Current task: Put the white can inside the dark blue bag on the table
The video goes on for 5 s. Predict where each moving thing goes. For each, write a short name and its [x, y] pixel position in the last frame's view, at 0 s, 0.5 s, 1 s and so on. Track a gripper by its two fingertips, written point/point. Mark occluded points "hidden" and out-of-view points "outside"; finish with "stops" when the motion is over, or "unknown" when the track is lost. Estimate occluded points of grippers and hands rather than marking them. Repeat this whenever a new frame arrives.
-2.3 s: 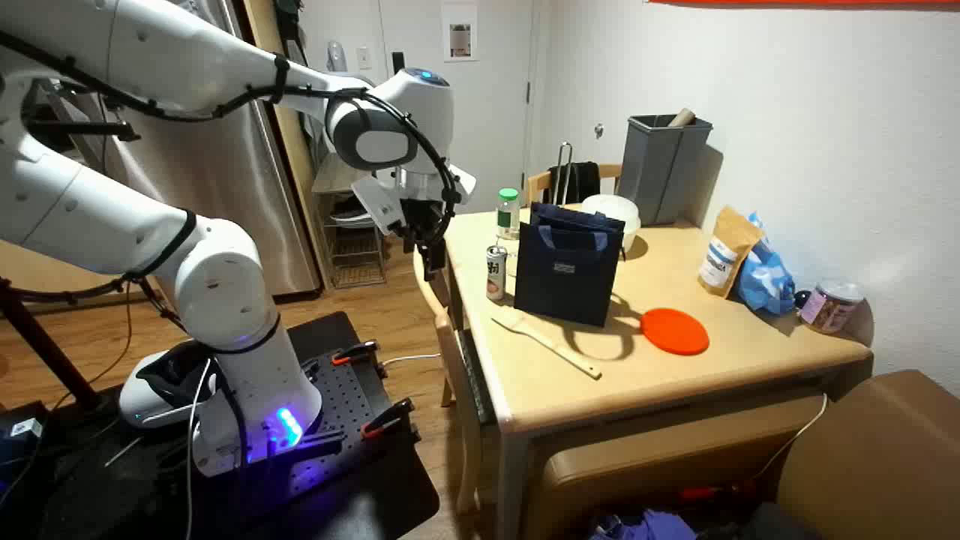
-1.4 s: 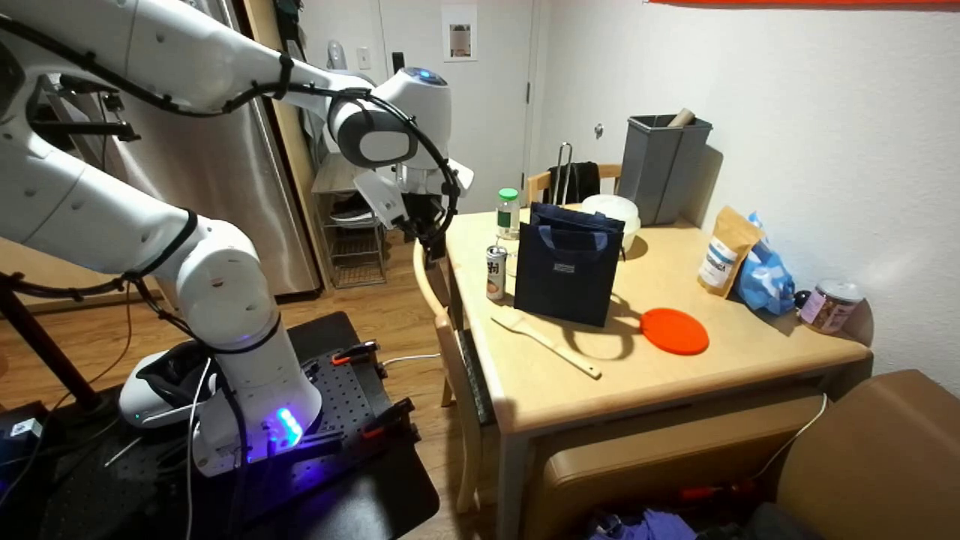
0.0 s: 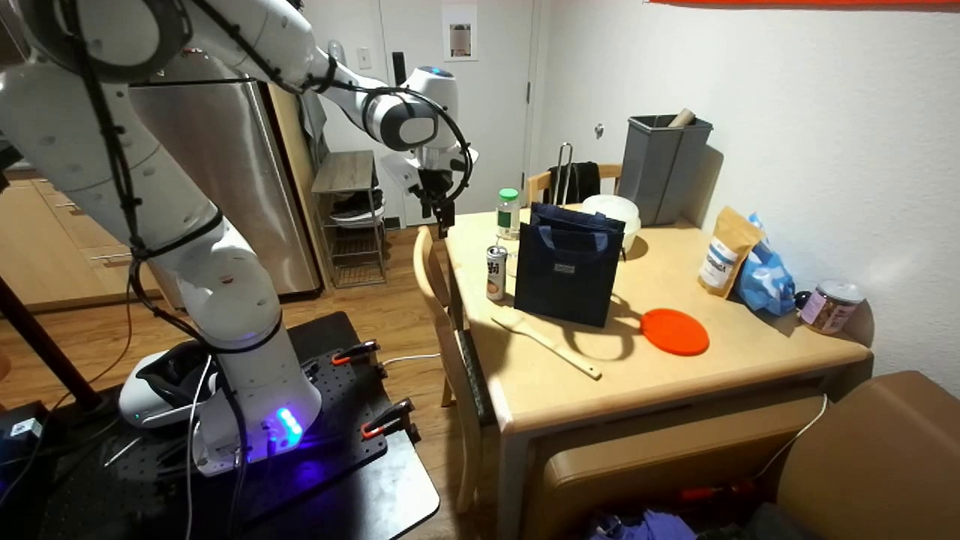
gripper: [443, 236]/[428, 218] [454, 226]/[436, 210] [455, 227]/[439, 210] [461, 228]/[449, 209] [465, 231]/[457, 211] [474, 238]/[469, 218] [484, 252]/[483, 233] [488, 263]/[487, 245] [490, 267]/[489, 249] [498, 267]/[497, 250] [499, 265]/[498, 252]

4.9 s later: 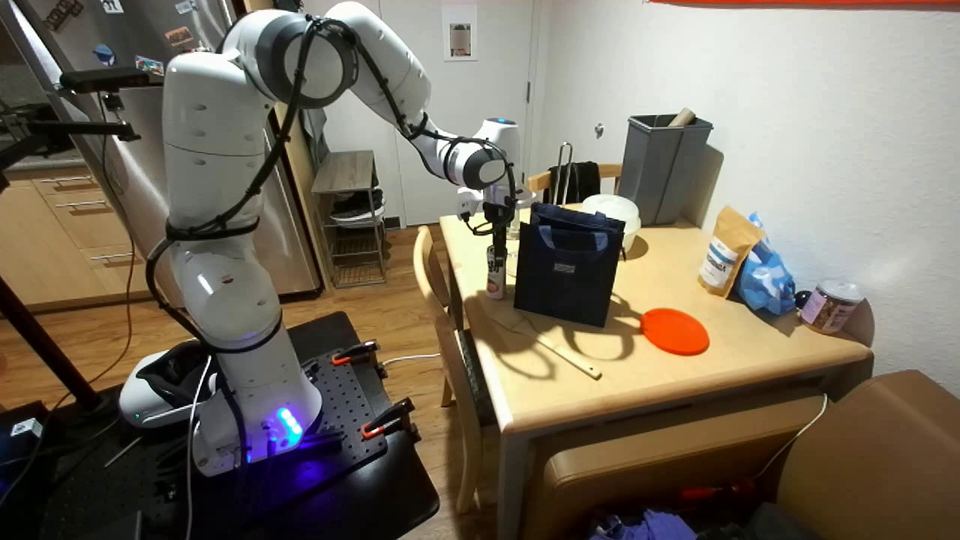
white can: [497, 273] [497, 268] [502, 252] [511, 227] [520, 198] [533, 181] [546, 179] [550, 181] [549, 182] [548, 187] [547, 200]
gripper: [499, 265]/[498, 252] [499, 260]/[498, 248] [504, 246]/[501, 235] [512, 217]/[507, 207] [519, 184]/[513, 174] [533, 166]/[526, 157] [550, 166]/[544, 155] [554, 170]/[548, 158] [553, 171]/[547, 159] [552, 175]/[546, 163] [551, 188]/[545, 176]

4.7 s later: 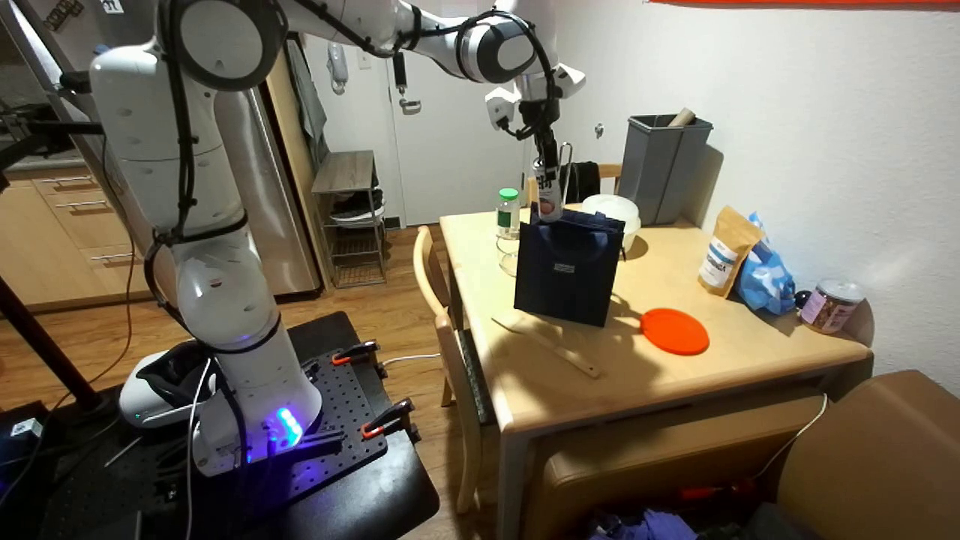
white can: [547, 191] [546, 205] [546, 211] [546, 212] [551, 217] [560, 216] [564, 216] [569, 215] stops
gripper: [551, 178]/[546, 166] [550, 195]/[545, 183] [550, 201]/[545, 190] [550, 203]/[546, 191] [555, 207]/[551, 195] [564, 208]/[560, 196] [569, 207]/[565, 196] [574, 208]/[569, 196] [578, 199]/[573, 188] stops

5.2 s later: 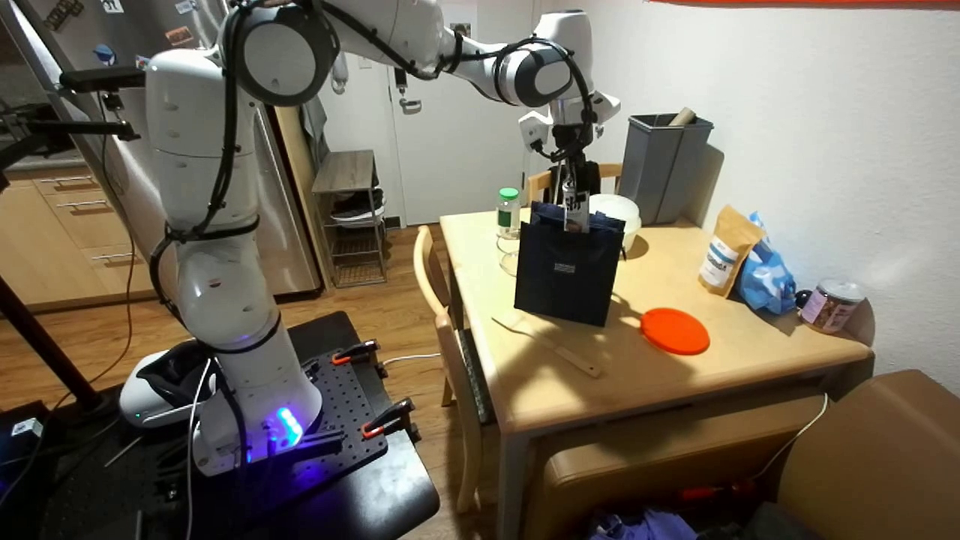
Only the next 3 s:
gripper: [581, 202]/[575, 191] [589, 218]/[584, 207] [589, 235]/[584, 224] [582, 250]/[578, 239] [576, 265]/[572, 254] [576, 266]/[570, 253] [580, 252]/[574, 235]

